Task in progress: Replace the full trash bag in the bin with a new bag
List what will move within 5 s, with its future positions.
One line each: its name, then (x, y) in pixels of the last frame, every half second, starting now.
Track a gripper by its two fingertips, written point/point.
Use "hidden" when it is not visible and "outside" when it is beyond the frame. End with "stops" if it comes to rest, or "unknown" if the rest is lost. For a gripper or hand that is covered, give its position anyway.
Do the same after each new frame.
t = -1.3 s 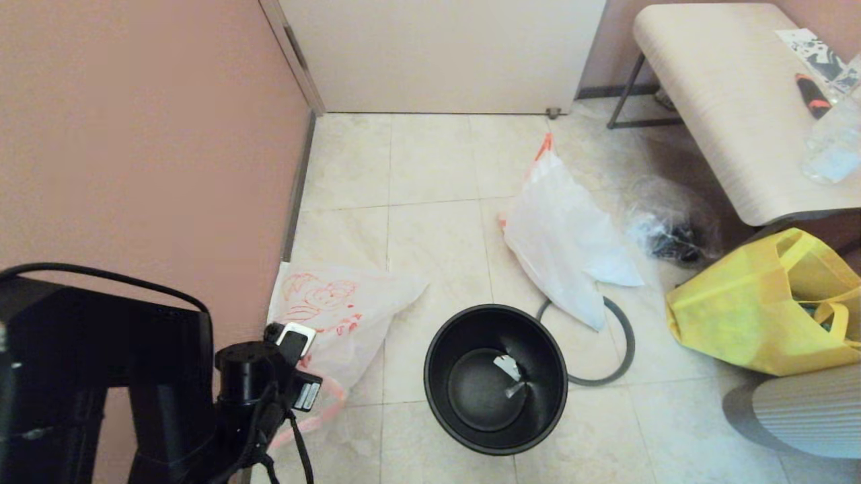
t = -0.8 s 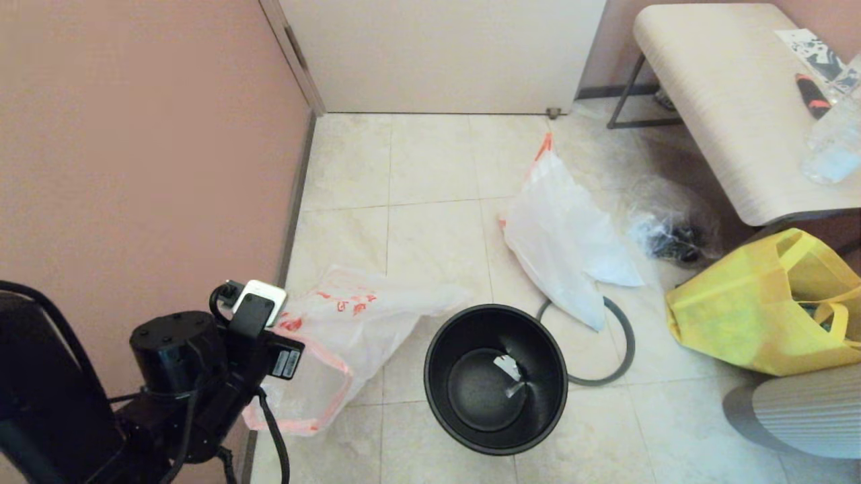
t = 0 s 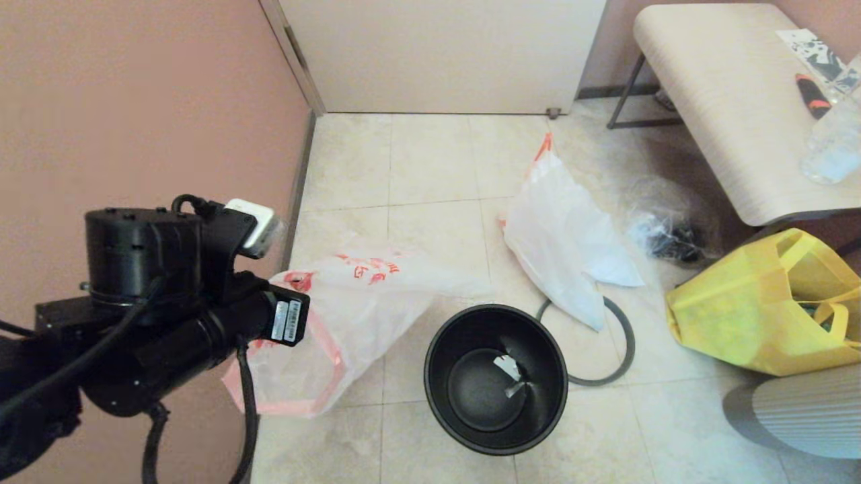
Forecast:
white trash bag with red print: (344, 320) (319, 298) (293, 276) (281, 259) (460, 315) (536, 329) (547, 327) (545, 323) (547, 323) (549, 318) (537, 287)
robot's left gripper: (296, 283)/(298, 283) (283, 281)/(285, 282) (197, 328)/(198, 329) (307, 329)/(305, 328) (543, 283)/(545, 282) (573, 250)/(575, 249) (572, 241)/(574, 240) (573, 237)/(575, 236) (573, 239)/(575, 238) (574, 228)/(576, 228) (559, 199)/(561, 198)
robot's right gripper: outside outside outside outside outside outside (780, 312)/(781, 312) (691, 320)/(713, 306) (662, 375)/(708, 316) (589, 349)/(651, 287) (582, 300)/(638, 266)

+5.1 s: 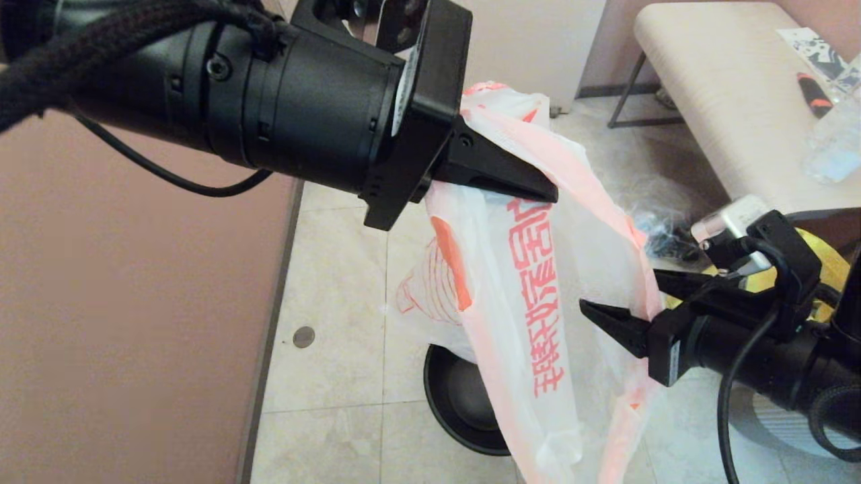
white trash bag with red print: (535, 282) (545, 302) (554, 321) (563, 339) (569, 340) (575, 342) (566, 342) (536, 340) (520, 334) (511, 320) (507, 315)
robot's left gripper: (557, 197)/(559, 196) (547, 206)/(549, 205) (495, 231)/(555, 202) (356, 170)/(416, 109) (434, 196)/(444, 190) (522, 253)/(522, 253) (509, 366)/(510, 366) (489, 350)/(490, 350) (457, 347)/(458, 347) (385, 427)/(386, 427) (417, 468)/(418, 469)
robot's right gripper: (584, 297)/(633, 267) (599, 276)/(600, 276) (605, 286)/(607, 286) (651, 313)/(652, 313) (662, 314)/(663, 313) (664, 325)/(664, 324) (607, 276)/(608, 275) (551, 260)/(552, 260) (544, 241)/(545, 241) (538, 226)/(539, 226) (534, 223)/(535, 223)

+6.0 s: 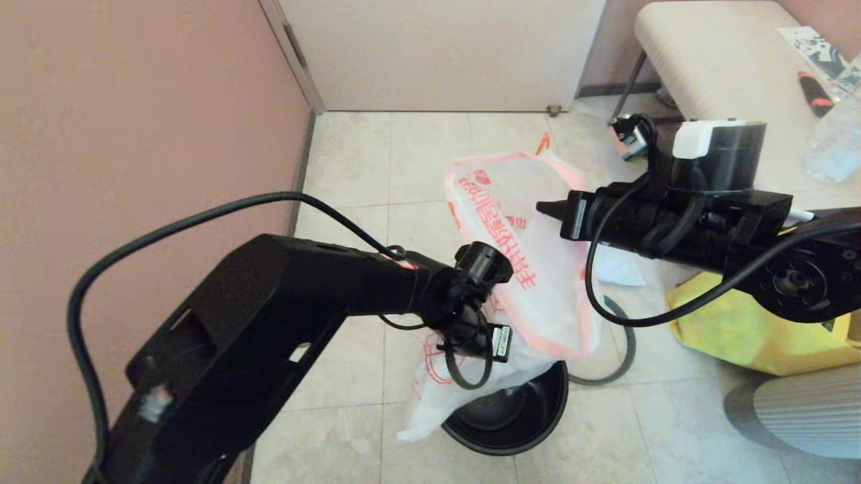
white trash bag with red print: (506, 285) (511, 285) (509, 288) (509, 288) (517, 277) (523, 274) (526, 279) (524, 285) (515, 291) (500, 293) (499, 286)
robot's left gripper: (487, 353)/(488, 353) (460, 383)/(461, 383) (389, 421)/(390, 421) (399, 416)/(400, 416) (450, 395)/(451, 395) (469, 385)/(470, 385) (470, 377)/(471, 378) (460, 368)/(461, 368) (457, 315)/(458, 315) (453, 311)/(473, 307) (462, 298)/(500, 293)
robot's right gripper: (542, 202)/(543, 202) (551, 203)/(552, 204) (551, 205)/(552, 205) (550, 205)/(551, 205) (553, 204)/(554, 205) (558, 208)/(559, 208) (563, 226)/(563, 226) (552, 237)/(553, 237) (545, 239)/(546, 239) (516, 246)/(517, 246) (518, 233)/(519, 233)

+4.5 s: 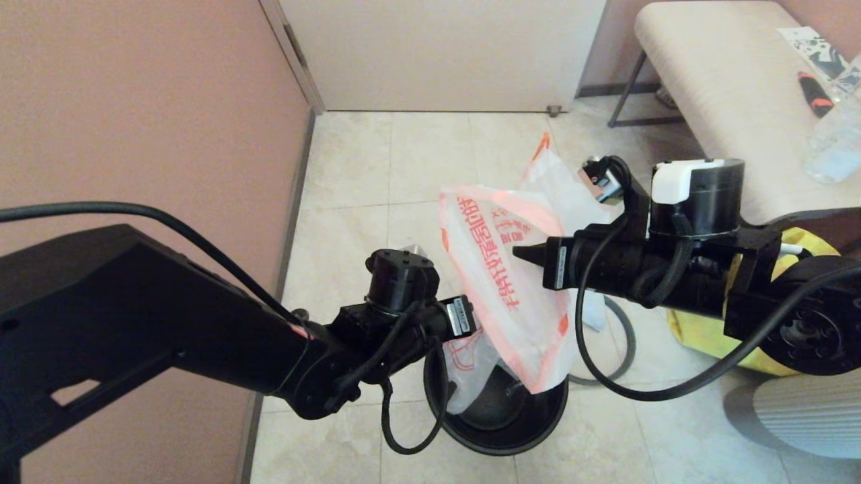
white trash bag with red print: (500, 293) (498, 287) (503, 281) (497, 288) (484, 322) (476, 320) (475, 355) stops
robot's left gripper: (453, 310)/(470, 307) (462, 298)/(500, 293) (471, 286)/(493, 283) (465, 304)/(466, 304) (450, 369)/(450, 369) (441, 358)/(442, 358) (436, 375)/(436, 375) (434, 365)/(435, 365) (436, 362)/(437, 362) (437, 359)/(438, 359) (436, 355)/(436, 355)
robot's right gripper: (518, 246)/(518, 246) (518, 233)/(518, 233) (523, 228)/(524, 228) (526, 225)/(527, 225) (516, 255)/(517, 255) (503, 250)/(514, 250) (537, 306)/(585, 299) (548, 360)/(614, 346) (563, 410)/(625, 386) (506, 399)/(574, 392) (502, 394)/(568, 395)

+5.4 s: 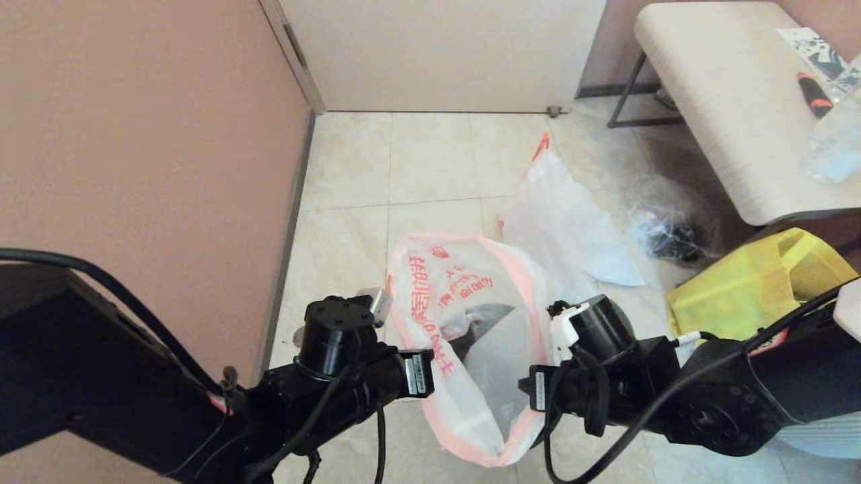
white trash bag with red print: (474, 347) (493, 357) (484, 382) (462, 368) (440, 354) (410, 337) (402, 335) (391, 345) stops
black trash bin: (495, 379) (495, 379) (490, 379) (468, 363) (447, 348) (419, 336) (414, 331) stops
robot's left gripper: (429, 353)/(430, 353) (427, 362)/(428, 362) (426, 408)/(427, 408) (418, 430)/(418, 430) (398, 407)/(398, 407) (366, 384)/(366, 384) (359, 378)/(375, 380) (330, 417)/(372, 424) (351, 403)/(401, 396) (362, 387)/(411, 362) (351, 398)/(400, 366)
robot's right gripper: (524, 381)/(557, 383) (576, 412)/(577, 412) (570, 423)/(571, 423) (559, 408)/(560, 408) (520, 362)/(521, 362) (482, 351)/(483, 350) (475, 355)/(492, 351) (470, 359)/(507, 349) (467, 359)/(512, 347) (470, 358)/(517, 347) (471, 352)/(519, 342)

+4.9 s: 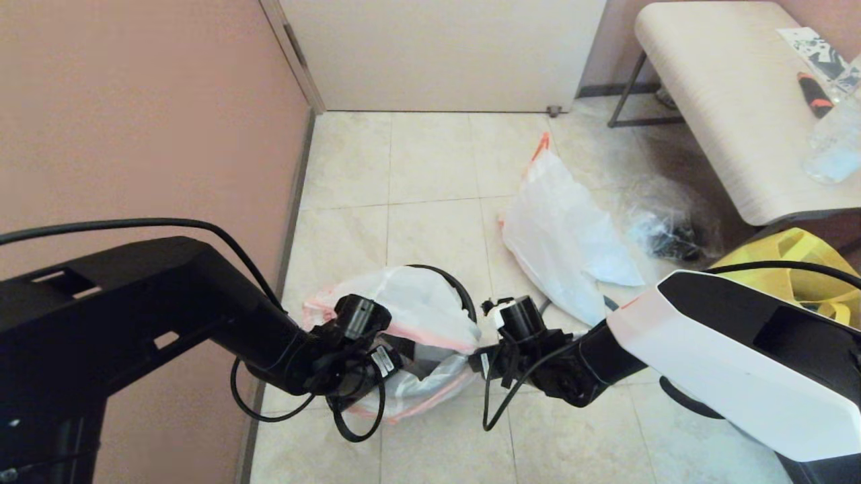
white trash bag with red print: (396, 342) (398, 336) (399, 328) (396, 318) (396, 311) (401, 308) (399, 307) (400, 310) (413, 321) (422, 339) (431, 357)
black trash bin: (410, 335) (414, 333) (414, 327) (408, 314) (406, 306) (409, 304) (409, 304) (410, 307) (417, 325) (426, 342) (434, 360)
robot's left gripper: (352, 397)/(400, 365) (359, 387)/(404, 356) (369, 350)/(387, 336) (358, 330)/(364, 326) (359, 335)/(364, 331) (363, 332)/(368, 328) (365, 332)/(369, 328) (365, 334)/(369, 330) (371, 367)/(377, 363) (372, 391)/(379, 388) (379, 396)/(385, 394)
robot's right gripper: (472, 354)/(520, 343) (474, 351)/(523, 341) (477, 355)/(526, 344) (469, 360)/(520, 346) (452, 360)/(503, 346) (443, 375)/(491, 361) (440, 384)/(465, 373) (451, 353)/(452, 352) (480, 324)/(481, 324) (487, 312)/(488, 312) (480, 295)/(481, 295)

